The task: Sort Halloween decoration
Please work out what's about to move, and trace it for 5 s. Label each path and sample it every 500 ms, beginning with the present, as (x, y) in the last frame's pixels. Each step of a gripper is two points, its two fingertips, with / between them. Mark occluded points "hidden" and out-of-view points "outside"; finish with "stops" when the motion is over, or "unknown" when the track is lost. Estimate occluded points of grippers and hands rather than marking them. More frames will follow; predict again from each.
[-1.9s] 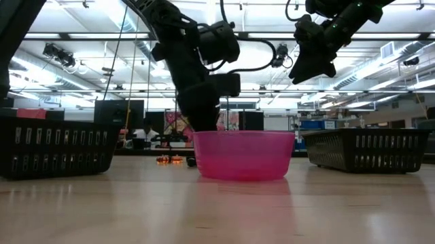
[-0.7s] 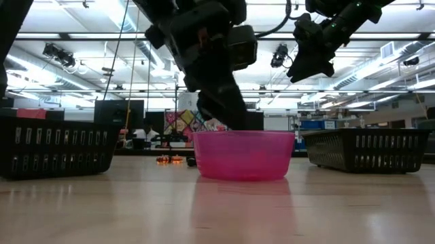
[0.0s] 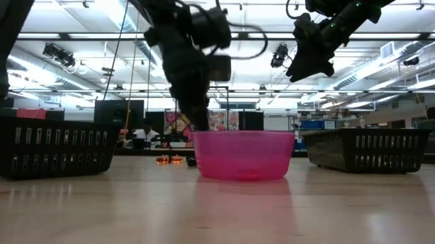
small black decoration: (192, 161) (192, 161) (184, 148) (174, 129) (167, 118) hidden hidden hidden hidden hidden hidden
robot's left gripper: (206, 134)/(205, 130) (199, 158)/(199, 157) (193, 170)/(193, 170) (185, 151)/(185, 151) (144, 94)/(144, 94) (68, 78)/(66, 77) (43, 122)/(39, 120) (98, 111)/(88, 105) (164, 124)/(165, 122) (164, 147)/(158, 146) (161, 147)/(159, 146)
robot's right gripper: (286, 76)/(290, 81) (286, 76)/(290, 81) (286, 76)/(290, 81) (287, 76)/(290, 81) (282, 71)/(285, 76) (277, 66)/(280, 70) (276, 65)/(279, 69) (276, 65)/(279, 70) (275, 70)/(279, 74) (270, 79)/(273, 84) (269, 78)/(272, 83)

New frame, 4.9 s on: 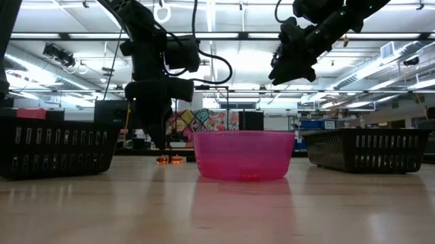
orange mini pumpkin: (249, 175) (249, 175) (249, 175) (249, 175) (249, 175) (249, 175) (249, 175) (253, 175) (256, 175) stops
orange mini pumpkin: (177, 160) (177, 160) (178, 160) (186, 160) stops
orange mini pumpkin: (163, 160) (163, 160) (163, 160) hidden hidden hidden (228, 108) (232, 129) (237, 150) (241, 171) (241, 171)
small black decoration: (162, 159) hidden hidden (172, 159) stops
robot's left gripper: (162, 147)/(159, 146) (159, 162)/(160, 163) (163, 163)/(164, 164) (185, 159)/(185, 159) (202, 146)/(202, 145) (211, 129)/(211, 126) (223, 104)/(223, 99) (224, 117)/(225, 112) (212, 113)/(213, 109) (169, 130)/(168, 129) (173, 146)/(167, 146)

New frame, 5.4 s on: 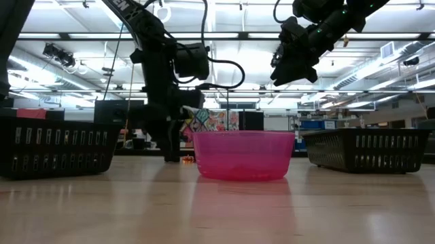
orange mini pumpkin: (188, 160) (188, 160) (188, 160) (188, 160) (188, 160) (188, 160) (188, 160) (188, 160) (187, 159) (180, 160) (176, 160)
small black decoration: (172, 159) (168, 151) (164, 144) (126, 123) (78, 114) hidden hidden hidden hidden hidden hidden
robot's left gripper: (175, 155)/(169, 157) (173, 163)/(171, 164) (167, 142)/(167, 142) (122, 99)/(121, 98) (77, 115)/(73, 111) (106, 107)/(97, 92) (164, 141)/(166, 137) (188, 145)/(195, 144) (187, 162)/(192, 164) (182, 162)/(183, 163) (185, 151)/(185, 151)

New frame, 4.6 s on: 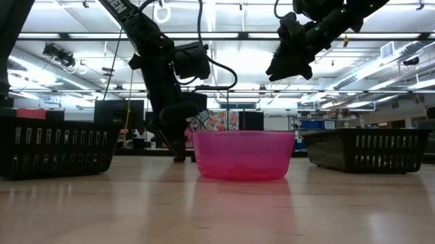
orange mini pumpkin: (179, 160) (176, 161) (156, 160) (133, 159) hidden hidden hidden hidden hidden hidden (117, 151)
robot's left gripper: (181, 159)/(182, 160) (185, 151)/(185, 151) (184, 147)/(184, 146) (172, 155)/(168, 156) (160, 151)/(157, 151) (99, 149)/(93, 146) (95, 154)/(85, 155) (99, 160)/(91, 161) (96, 160)/(92, 161) (102, 158)/(100, 158) (108, 156)/(107, 156)

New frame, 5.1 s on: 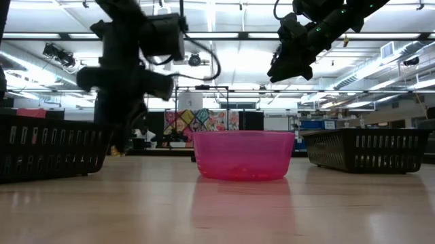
orange mini pumpkin: (117, 151) (200, 109) (243, 102) (230, 174) stops
small black decoration: (196, 159) (196, 159) (196, 159) (196, 159) (196, 159) (196, 159) (196, 159) (194, 157) (188, 134) (111, 109) hidden
robot's left gripper: (120, 151)/(119, 151) (209, 97)/(209, 96) (248, 104)/(249, 103) (249, 116)/(254, 105) (214, 117)/(215, 114) (199, 139)/(198, 140) (200, 159)/(200, 161) (196, 162)/(196, 162) (189, 141)/(189, 141) (119, 74)/(119, 74) (48, 133)/(46, 130)

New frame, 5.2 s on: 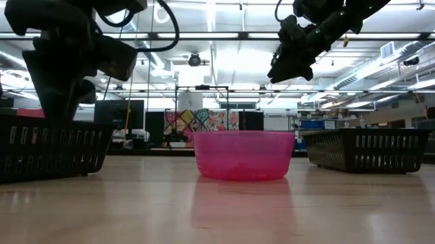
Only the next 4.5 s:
robot's left gripper: (59, 132)/(54, 125) (124, 75)/(126, 66) (129, 67)/(132, 65) (127, 74)/(128, 74) (118, 84)/(118, 84) (118, 98)/(118, 97) (120, 102)/(120, 102) stops
robot's right gripper: (268, 76)/(271, 81) (279, 66)/(280, 72) (297, 74)/(298, 81) (309, 69)/(310, 77) (325, 72)/(327, 77) (331, 91)/(332, 96) (331, 95)/(333, 101) stops

